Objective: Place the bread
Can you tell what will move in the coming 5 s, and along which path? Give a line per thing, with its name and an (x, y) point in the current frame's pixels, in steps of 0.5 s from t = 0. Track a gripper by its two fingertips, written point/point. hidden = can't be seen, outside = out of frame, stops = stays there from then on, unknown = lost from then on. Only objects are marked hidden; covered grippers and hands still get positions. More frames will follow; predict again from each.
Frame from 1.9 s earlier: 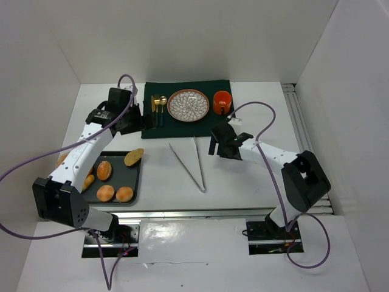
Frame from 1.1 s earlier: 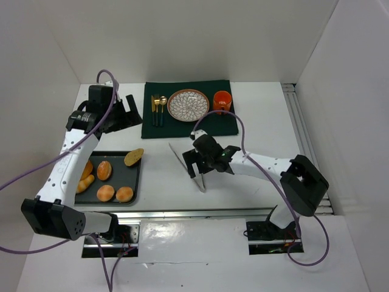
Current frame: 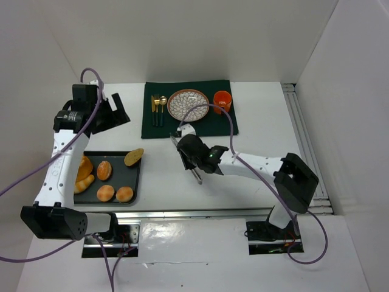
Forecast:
metal tongs: (186, 158) (167, 159) (161, 158) (160, 160) (163, 150) (197, 111) (197, 109) (187, 107) (147, 153) (135, 169) (126, 168)
flat bread slice: (134, 157) (134, 157) (134, 157) (134, 157) (138, 142) (178, 96) (184, 99) (187, 105) stops
robot's left gripper: (108, 127)/(129, 119) (102, 127)/(122, 119) (103, 128)/(123, 120) (102, 128)/(122, 119) (103, 129)/(123, 120) (103, 129)/(122, 121) (102, 130)/(122, 121) (101, 130)/(121, 122) (72, 131)/(91, 115) (71, 129)/(90, 113) (70, 129)/(88, 113)
robot's right gripper: (184, 161)/(188, 159) (159, 163)/(168, 160) (156, 162)/(165, 160) (158, 163)/(162, 163) (162, 152)/(165, 152) (195, 111)/(198, 111) (194, 112)/(203, 114) (188, 109)/(199, 110) (137, 160)/(146, 155) (136, 177)/(144, 171) (125, 175)/(133, 169)

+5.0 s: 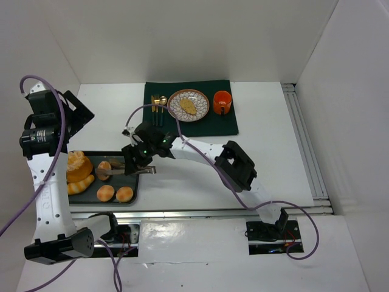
metal tongs: (126, 169) (133, 165) (164, 118) (198, 105) (201, 105) (203, 106) (181, 109) (134, 168) (123, 172) (117, 178) (116, 179)
oval bread roll: (104, 170) (109, 164) (142, 104) (186, 92) (193, 96) (197, 100) hidden (196, 102) stops
robot's left gripper: (70, 129)/(88, 113) (71, 128)/(89, 112) (73, 128)/(91, 112) (74, 127)/(93, 112) (74, 127)/(93, 112) (74, 127)/(93, 112) (78, 119)/(96, 105) (86, 110)/(104, 97) (93, 111)/(110, 98) stops
robot's right gripper: (126, 174)/(134, 169) (131, 176)/(136, 173) (159, 120)/(164, 119) (196, 104)/(202, 105) (198, 106)/(207, 107) (200, 107)/(211, 109) (177, 110)/(187, 108) (133, 174)/(139, 167) (120, 178)/(126, 170) (119, 184)/(125, 176) (116, 187)/(121, 178)

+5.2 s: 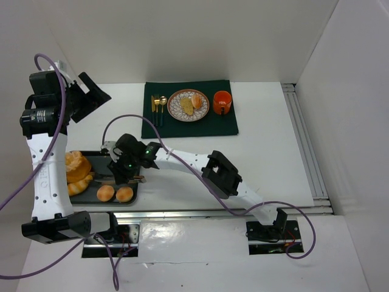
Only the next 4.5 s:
metal tongs: (115, 179) (123, 183) (135, 176) (152, 168) (176, 132) (200, 116) (201, 118) (197, 124) (175, 157) (173, 168)
striped croissant: (79, 185) (81, 186) (93, 180) (111, 171) (141, 120) (177, 99) (180, 105) (181, 110) stops
large round sugared bread: (74, 166) (77, 166) (79, 165) (85, 167) stops
robot's left gripper: (92, 109)/(109, 97) (92, 109)/(109, 97) (92, 109)/(110, 97) (92, 109)/(110, 97) (92, 109)/(110, 97) (93, 110)/(110, 98) (93, 111)/(110, 98) (94, 111)/(111, 98) (96, 120)/(113, 108) (97, 121)/(114, 108)
robot's right gripper: (117, 184)/(120, 179) (125, 187)/(127, 184) (133, 178)/(135, 175) (151, 171)/(153, 168) (176, 134)/(179, 132) (198, 118)/(202, 117) (197, 120)/(205, 120) (198, 120)/(208, 119) (172, 161)/(181, 157) (180, 152)/(200, 149)

